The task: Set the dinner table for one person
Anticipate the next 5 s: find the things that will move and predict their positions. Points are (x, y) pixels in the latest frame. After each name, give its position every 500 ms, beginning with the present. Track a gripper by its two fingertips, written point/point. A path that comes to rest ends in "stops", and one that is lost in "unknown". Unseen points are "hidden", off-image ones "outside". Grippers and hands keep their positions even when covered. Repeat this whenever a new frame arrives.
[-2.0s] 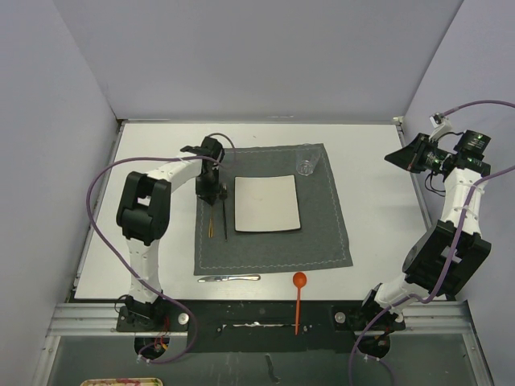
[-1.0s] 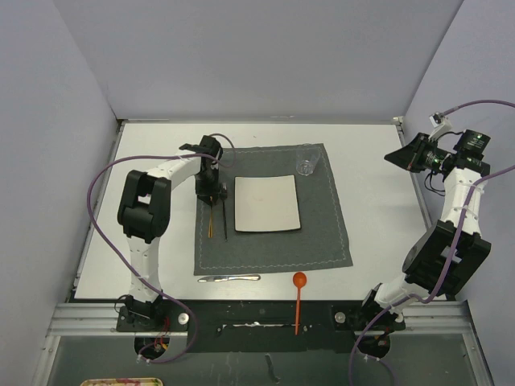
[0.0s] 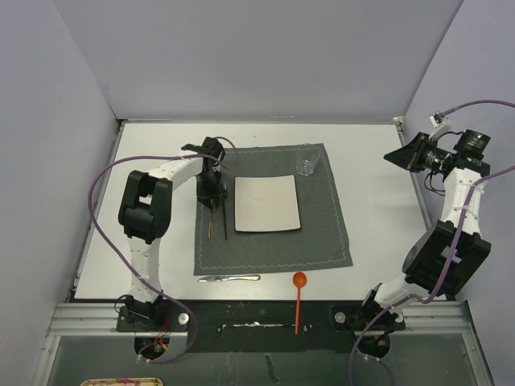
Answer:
robot's left gripper: (211, 207)/(217, 207) (213, 208)/(214, 208) (213, 208)/(214, 207) (212, 206)/(213, 206) (211, 211)/(212, 211) stops

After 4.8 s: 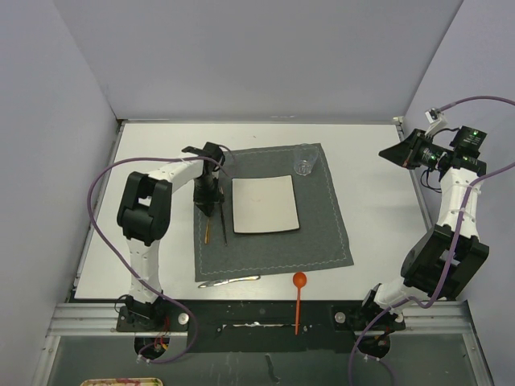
robot's left gripper: (209, 215)/(210, 215) (209, 213)/(211, 213) (209, 218)/(210, 218) (207, 217)/(208, 217) (207, 216)/(209, 215) (209, 216)/(211, 216) (211, 217)/(212, 217) (211, 217)/(213, 217) (210, 217)/(213, 217) (206, 202)/(210, 202) (197, 217)/(199, 217)

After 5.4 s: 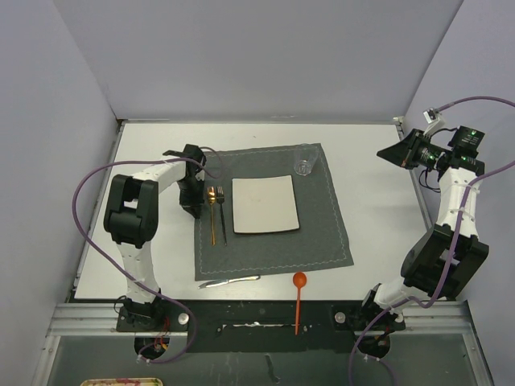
white square plate: (265, 205) (264, 205) (261, 204) (259, 204) (259, 204) (259, 204) (257, 205) stops
robot's left gripper: (198, 217)/(200, 217) (194, 215)/(196, 215) (191, 212)/(193, 212) (190, 210)/(191, 210) (190, 208)/(191, 208) (192, 205)/(193, 205) (188, 210)/(189, 210) (185, 215)/(186, 215) (176, 212)/(198, 212) (185, 179)/(209, 179) (165, 148)/(190, 149)
robot's right gripper: (378, 153)/(379, 153) (378, 154)/(379, 154) (378, 154)/(379, 154) (378, 154)/(379, 154) (357, 159)/(358, 159) (347, 166)/(350, 164) (334, 179)/(338, 175) (332, 182)/(337, 177) (329, 180)/(334, 176) (330, 179)/(334, 175) (333, 166)/(337, 162)

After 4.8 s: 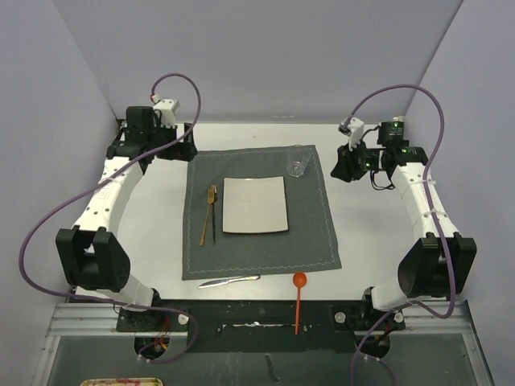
robot's left gripper: (170, 148)/(197, 152) (180, 167)/(201, 167) (192, 159)/(208, 162) (199, 156)/(201, 157) (196, 166)/(198, 166) (197, 171)/(199, 171) (194, 169)/(196, 170) (195, 168)/(200, 171) (194, 167)/(204, 173) (196, 206)/(206, 210) (204, 208)/(211, 211)
robot's right gripper: (331, 174)/(335, 170) (332, 160)/(335, 158) (334, 159)/(336, 158) (334, 160)/(335, 159) (333, 161)/(335, 160) (332, 161)/(334, 160) (332, 162)/(333, 161) (332, 163)/(333, 162) (332, 165)/(333, 163) (335, 165)/(337, 164) (336, 166)/(338, 164)

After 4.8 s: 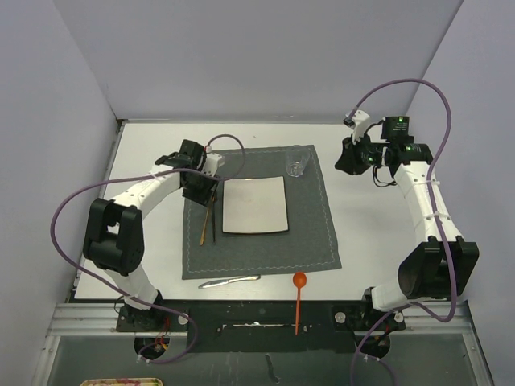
robot's left gripper: (202, 202)/(211, 206) (208, 212)/(213, 214) (207, 216)/(211, 218) (206, 218)/(210, 219) (207, 218)/(208, 218) (204, 217)/(205, 217) (199, 213)/(201, 214) (201, 214)/(202, 214) (199, 219)/(201, 219) (201, 217)/(202, 217) (201, 215)/(203, 215)

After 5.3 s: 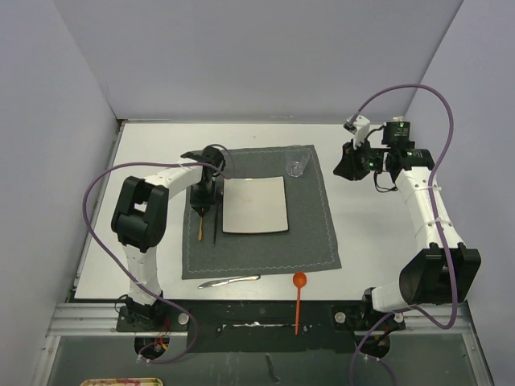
robot's left gripper: (202, 214)/(203, 215) (201, 215)/(204, 215) (201, 208)/(205, 208) (206, 211)/(210, 212) (211, 212)/(215, 212) (217, 212)/(220, 213) stops

